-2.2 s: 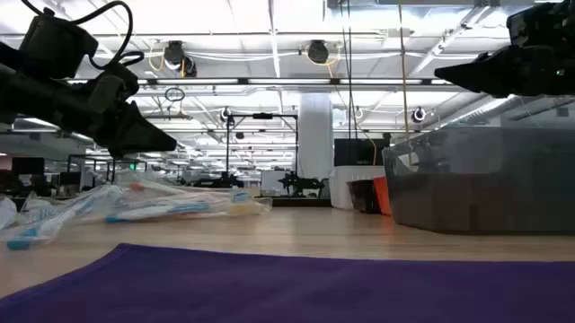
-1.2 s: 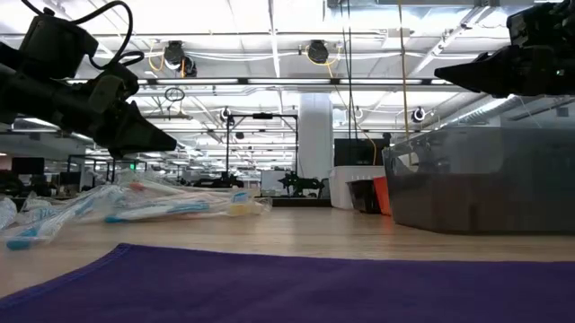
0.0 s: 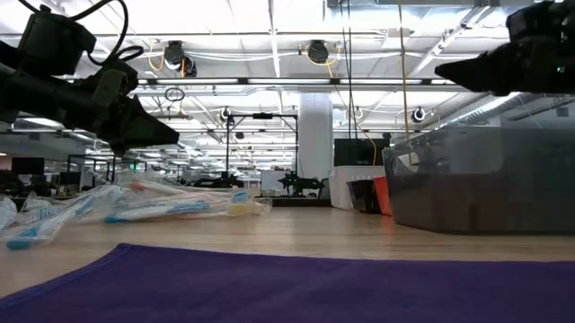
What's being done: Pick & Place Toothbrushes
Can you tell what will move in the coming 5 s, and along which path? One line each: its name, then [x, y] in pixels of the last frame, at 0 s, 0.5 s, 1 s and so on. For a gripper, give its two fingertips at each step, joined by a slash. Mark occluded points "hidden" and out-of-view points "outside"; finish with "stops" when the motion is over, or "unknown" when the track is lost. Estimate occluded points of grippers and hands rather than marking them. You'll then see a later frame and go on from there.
wrapped pale pink toothbrush: [168, 188] [168, 188] [168, 188] [168, 188] [168, 188] [179, 176] [204, 153] [250, 113] [311, 112] [364, 122] [374, 133]
robot's left gripper: [181, 137]/[181, 134] [182, 154]/[183, 152] [183, 165]/[183, 166] [182, 185]/[180, 188] [176, 189]/[173, 191] [174, 190]/[174, 190] [191, 158]/[191, 158] [249, 99]/[249, 99] [305, 116]/[305, 116] [363, 120]/[363, 120] [371, 132]/[371, 132]
robot's right gripper: [443, 82]/[439, 84] [443, 53]/[438, 63] [435, 70]/[432, 80] [435, 68]/[431, 78] [435, 71]/[431, 81] stops

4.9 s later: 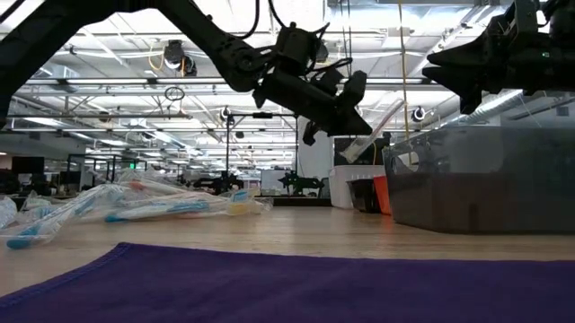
robot's left gripper: [370, 130]/[370, 130] [375, 136]/[375, 136] [377, 132]/[377, 132] [375, 133]/[380, 129] [365, 149]/[370, 145] [245, 177]/[246, 179] [200, 186]/[200, 188] [188, 191]/[188, 193] [189, 188]/[188, 193] [181, 196]/[179, 199] [180, 197]/[180, 198]

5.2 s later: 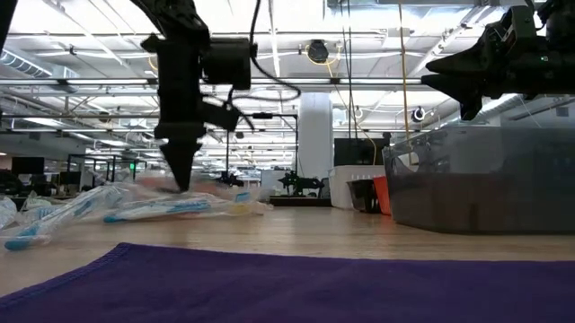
wrapped red and white toothbrush: [187, 187] [251, 142] [306, 121] [348, 121] [377, 131] [384, 139] [384, 135] [384, 132] hidden hidden hidden
robot's left gripper: [184, 187]/[184, 187] [242, 146]/[242, 146] [302, 124]/[303, 124] [347, 131]/[347, 131] [382, 138]/[383, 137] [382, 138]/[382, 137] [383, 137]/[384, 136] [384, 135]/[387, 134] [380, 136]/[389, 133] [373, 150]/[383, 147] [316, 160]/[322, 160]

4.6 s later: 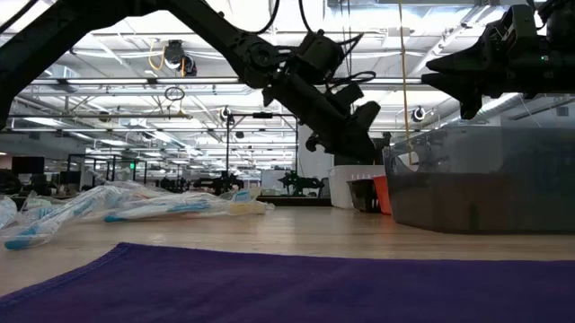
wrapped red toothbrush: [216, 205] [216, 205] [216, 205] [216, 205] [216, 205] [216, 205] [216, 205] [243, 161] [285, 92] [312, 65] [324, 59]
robot's left gripper: [366, 157]/[376, 155] [298, 161]/[303, 162] [226, 169]/[229, 171] [168, 182]/[169, 184] [175, 183]/[175, 184] [173, 197]/[173, 200] [176, 198]/[176, 198] [197, 158]/[197, 158] [268, 93]/[268, 93] [297, 65]/[297, 65] [311, 68]/[311, 68]
robot's right gripper: [432, 82]/[428, 92] [432, 88]/[429, 98] [432, 88]/[429, 98] [432, 88]/[429, 98] [432, 88]/[429, 98] [432, 88]/[429, 98] [432, 88]/[429, 98] [432, 82]/[429, 92] [417, 65]/[413, 76] [385, 53]/[382, 64] [352, 47]/[352, 57]

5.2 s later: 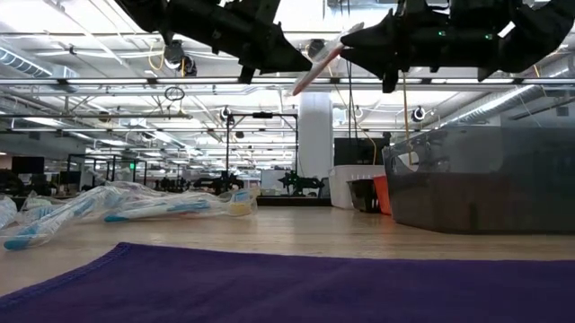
wrapped red toothbrush: [326, 59] [324, 61] [327, 68] [356, 100] [378, 132] [386, 151] [389, 163] hidden hidden hidden hidden
robot's left gripper: [312, 66]/[312, 66] [312, 66]/[312, 66] [308, 70]/[308, 70] [287, 78]/[290, 76] [286, 82]/[289, 81] [286, 82]/[289, 80] [286, 82]/[289, 80] [285, 83]/[289, 82] [272, 105]/[275, 104] [223, 148]/[226, 148] [200, 180]/[202, 181]
robot's right gripper: [345, 42]/[345, 52] [341, 50]/[341, 53] [342, 56]/[342, 57] [371, 82]/[371, 82] [399, 116]/[399, 116] [396, 137]/[396, 137] [395, 145]/[401, 148] [394, 119]/[403, 126] [393, 95]/[396, 105] [383, 48]/[380, 62] [373, 59]/[372, 72]

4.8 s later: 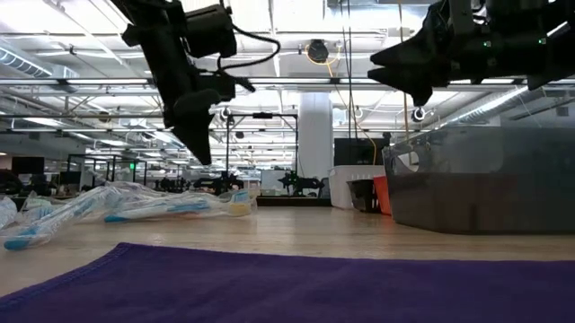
wrapped black and white toothbrush: [164, 195] [164, 194] [165, 193] [204, 168] [271, 116] [319, 83] [339, 87] [342, 95] [359, 106] [393, 108] [420, 121]
robot's left gripper: [208, 165]/[209, 165] [193, 196]/[196, 199] [186, 200]/[188, 201] [215, 172]/[215, 172] [295, 99]/[295, 99] [331, 58]/[331, 58] [351, 65]/[351, 65] [352, 72]/[353, 72] [324, 77]/[328, 70] [313, 90]/[316, 84] [312, 91]/[316, 85]
robot's right gripper: [374, 58]/[372, 72] [374, 57]/[372, 70] [374, 58]/[372, 71] [374, 58]/[372, 71] [373, 56]/[372, 69] [371, 44]/[370, 57] [371, 38]/[370, 52] [370, 49]/[370, 50] [380, 51]/[380, 52] [416, 54]/[416, 55] [432, 73]/[431, 74]

